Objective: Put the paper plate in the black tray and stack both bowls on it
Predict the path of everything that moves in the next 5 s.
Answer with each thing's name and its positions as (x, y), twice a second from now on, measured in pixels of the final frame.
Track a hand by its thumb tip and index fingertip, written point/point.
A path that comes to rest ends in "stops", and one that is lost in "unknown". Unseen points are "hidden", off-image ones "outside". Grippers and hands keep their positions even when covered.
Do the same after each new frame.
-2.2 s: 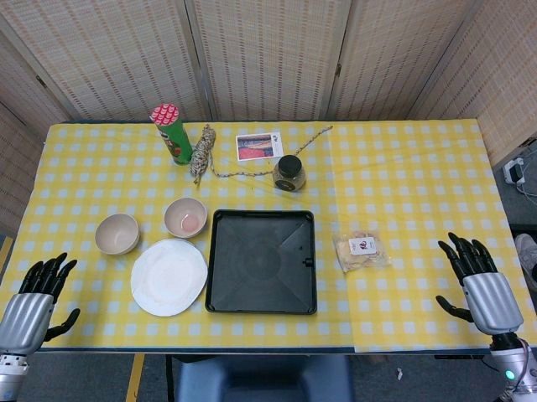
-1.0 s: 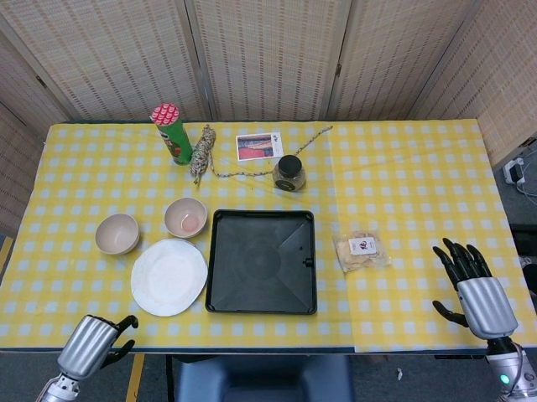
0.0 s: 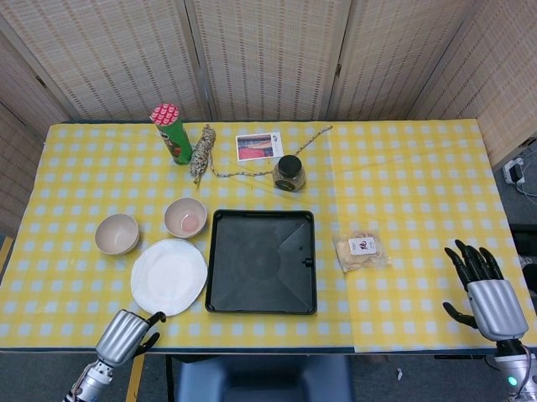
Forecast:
white paper plate: (169, 277) (169, 277) (169, 277) (169, 277) (169, 276) (169, 270) (168, 267) (170, 266) (196, 272) (235, 271) (254, 252)
left hand: (159, 334)/(164, 320) (162, 327)/(165, 312) (162, 321)/(165, 305) (164, 317)/(165, 301) (165, 313)/(167, 302) (164, 305)/(166, 299) (162, 298)/(163, 293) (160, 296)/(160, 292) (183, 305)/(184, 301) (222, 301)/(224, 296) (242, 280)/(245, 275)
right hand: (445, 304)/(446, 249) (447, 305)/(450, 250) (448, 306)/(451, 250) (449, 307)/(451, 251) (451, 307)/(454, 252) (454, 308)/(457, 253) (451, 309)/(453, 254) (449, 313)/(450, 258) (451, 316)/(453, 260) (456, 316)/(459, 260) (461, 310)/(468, 253)

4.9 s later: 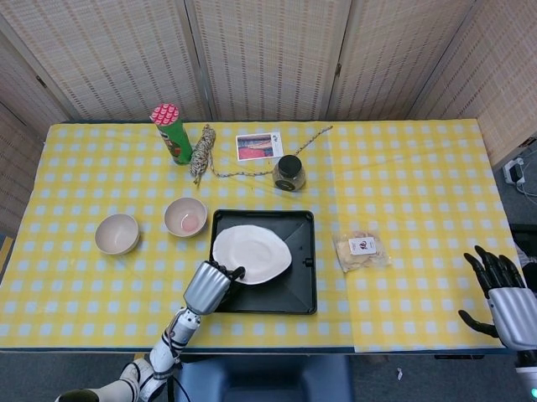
beige bowl: (117, 234) (117, 234) (117, 234) (117, 234) (117, 234) (117, 234) (117, 234) (125, 228) (152, 236) (210, 250) (248, 255)
left hand: (239, 281)/(243, 276) (245, 287)/(253, 272) (243, 299)/(256, 271) (190, 281)/(199, 256) (128, 254)/(130, 237) (127, 257)/(127, 240) (125, 256)/(123, 247) (127, 251)/(125, 248) (150, 259)/(150, 254) (201, 273)/(206, 257) (239, 276)/(245, 260)
right hand: (460, 312)/(466, 255) (464, 309)/(471, 252) (464, 309)/(472, 252) (460, 311)/(465, 254) (455, 312)/(458, 255) (453, 312)/(457, 255) (453, 311)/(456, 254) (451, 310)/(454, 254) (449, 313)/(449, 257) (449, 316)/(450, 259) (458, 313)/(462, 256)

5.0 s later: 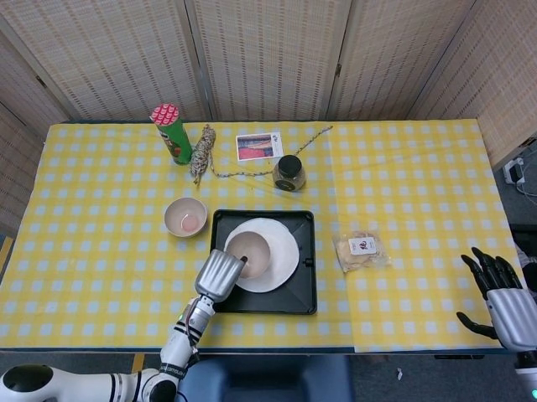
beige bowl: (248, 255) (264, 252) (269, 249) stops
beige bowl with pink bottom: (185, 217) (185, 217) (185, 217) (185, 217) (185, 217) (185, 217) (188, 216) (209, 222) (239, 235) (268, 250) (265, 247)
left hand: (239, 276)/(245, 260) (253, 272)/(259, 256) (248, 270)/(257, 248) (218, 262)/(227, 235) (175, 248)/(177, 226) (185, 241)/(187, 229) (185, 239)/(185, 231) (203, 245)/(206, 233) (229, 259)/(235, 244) (256, 274)/(263, 257) (254, 271)/(261, 254)
right hand: (458, 313)/(462, 256) (463, 311)/(470, 254) (465, 311)/(472, 253) (461, 312)/(466, 255) (456, 312)/(461, 255) (459, 311)/(464, 254) (461, 309)/(466, 252) (459, 312)/(463, 255) (462, 316)/(467, 258) (467, 320)/(475, 261) (469, 319)/(477, 260)

